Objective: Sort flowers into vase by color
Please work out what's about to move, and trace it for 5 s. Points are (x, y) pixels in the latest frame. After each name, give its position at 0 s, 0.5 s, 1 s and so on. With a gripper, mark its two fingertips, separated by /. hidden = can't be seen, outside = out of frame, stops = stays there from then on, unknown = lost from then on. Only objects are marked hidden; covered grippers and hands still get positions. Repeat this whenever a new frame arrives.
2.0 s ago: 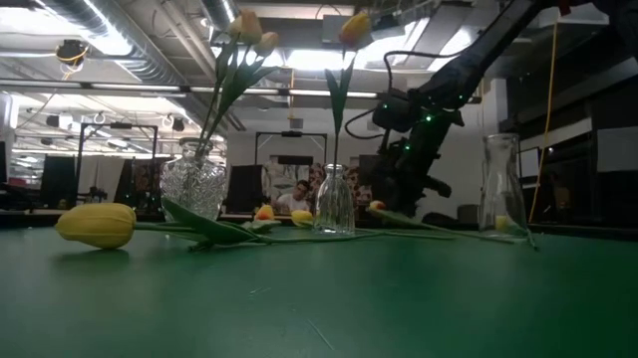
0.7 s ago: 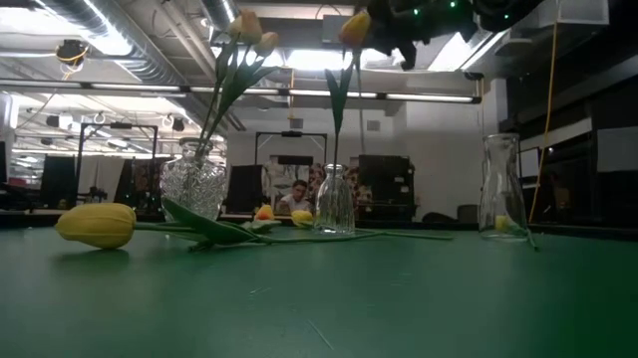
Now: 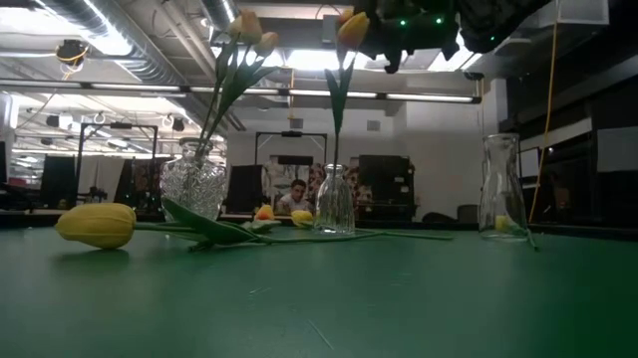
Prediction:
small orange tulip: (342, 66) (338, 66) (341, 75) (341, 96) (336, 122) (342, 119) (353, 86) (352, 94) (348, 118) (347, 129) (347, 129)
robot's right gripper: (340, 33)/(341, 34) (335, 29)/(336, 30) (337, 44)/(338, 45) (338, 60)/(339, 61) (330, 89)/(331, 90) (328, 92)/(334, 99) (347, 58)/(355, 66) (342, 66)/(350, 75) (345, 91)/(356, 105) (370, 72)/(381, 88) (415, 75)/(420, 104)

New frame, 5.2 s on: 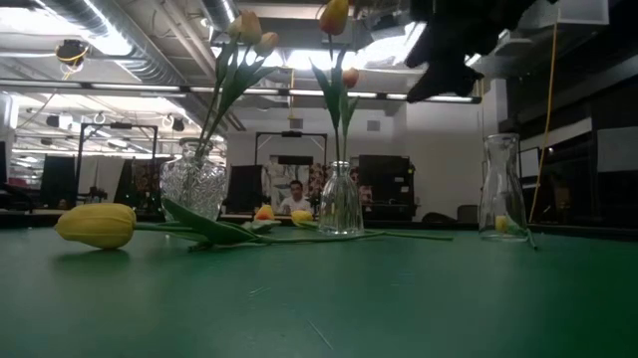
orange-yellow tulip: (284, 224) (284, 224) (284, 224) (284, 224) (285, 224) (286, 225) (287, 226) (291, 225) (296, 201) (298, 157) (300, 109)
large yellow tulip with broad leaves: (189, 229) (189, 229) (189, 229) (189, 229) (205, 229) (245, 229) (277, 229) (289, 229) (301, 203) (328, 177) (366, 175)
robot's right gripper: (411, 57)/(412, 93) (313, 26)/(318, 67) (219, 120)/(261, 140) (225, 184)/(268, 192) (223, 218)/(265, 225) (245, 237)/(264, 239) (256, 247)/(257, 247) (269, 229)/(269, 229) (276, 205)/(276, 205) (293, 152)/(293, 152) (307, 108)/(307, 108)

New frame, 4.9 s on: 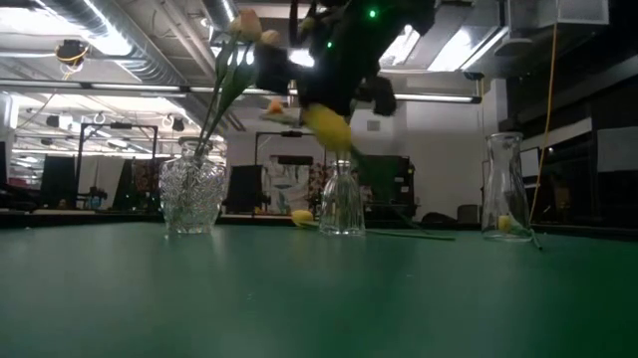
orange-yellow tulip: (299, 118) (303, 73) (304, 16) hidden hidden hidden hidden hidden hidden hidden hidden
large yellow tulip with broad leaves: (361, 164) (387, 220) (393, 232) stops
tall orange-yellow tulip: (333, 92) (331, 93) (321, 97) (310, 103) (305, 106) stops
robot's right gripper: (304, 118)/(304, 118) (311, 69)/(311, 69) (299, 16)/(299, 16) outside outside outside outside outside outside stops

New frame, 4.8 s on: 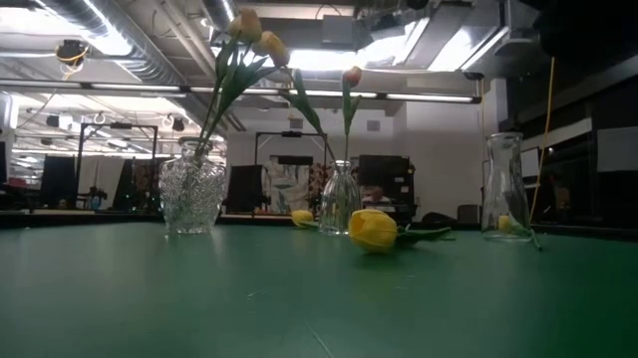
orange-yellow tulip: hidden hidden hidden hidden hidden hidden (362, 12) (353, 28) (340, 41) (327, 54) (321, 62)
robot's left gripper: outside outside outside outside outside outside outside outside (348, 1)/(349, 0) (344, 20)/(344, 20) (343, 19)/(343, 19)
robot's right gripper: outside outside outside outside outside outside outside outside (320, 23)/(330, 42) (316, 26)/(324, 47) (314, 33)/(321, 55)

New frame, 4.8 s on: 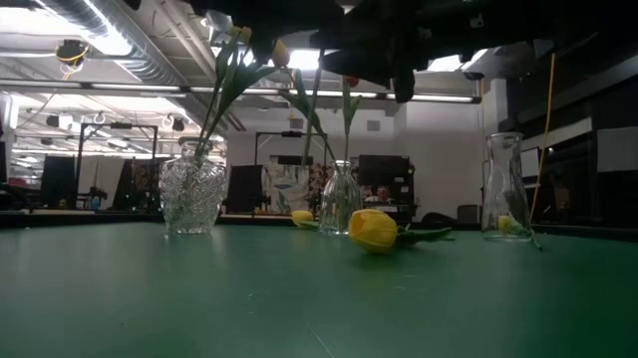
orange-yellow tulip: (320, 62) (321, 62) (323, 62) (322, 63) (322, 66) (340, 60) (356, 68) (352, 82) (348, 99) (347, 114) (348, 117)
robot's left gripper: (344, 17)/(344, 16) (343, 19)/(343, 18) (343, 20)/(343, 20) (341, 27)/(342, 22) (326, 53)/(333, 36) (298, 24)/outside outside outside outside outside outside
robot's right gripper: (314, 33)/(321, 55) (314, 37)/(321, 59) (316, 44)/(318, 50) (316, 45)/(316, 45) (318, 52)/(318, 53) (328, 72)/(328, 72) (353, 79)/(353, 79) (344, 102)/(344, 102) (338, 119)/(342, 122) (343, 117)/(354, 127) (384, 152)/(396, 158)

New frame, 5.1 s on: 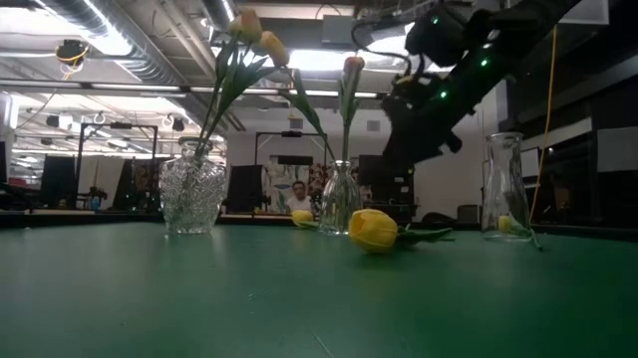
orange-yellow tulip: (348, 117) (348, 117) (346, 117) (343, 117) (337, 117) (335, 113) (337, 115) (343, 116) stops
large yellow tulip with broad leaves: (393, 232) (393, 232) (393, 232) (393, 232) (393, 232) (393, 232) (402, 233) (402, 229) (402, 203) (418, 159) (439, 112)
slender yellow tulip: (349, 228) (349, 228) (349, 228) (349, 228) (349, 228) (349, 228) (347, 225) (363, 210) (376, 154) (388, 98) (399, 45)
robot's right gripper: (382, 161)/(395, 164) (382, 202)/(393, 203) (383, 205)/(394, 206) (379, 210)/(389, 210) (375, 223)/(385, 223) (380, 232)/(387, 231) (389, 228)/(390, 228) (401, 207)/(401, 207) (408, 155)/(408, 155) (422, 101)/(422, 101) (428, 54)/(428, 54)

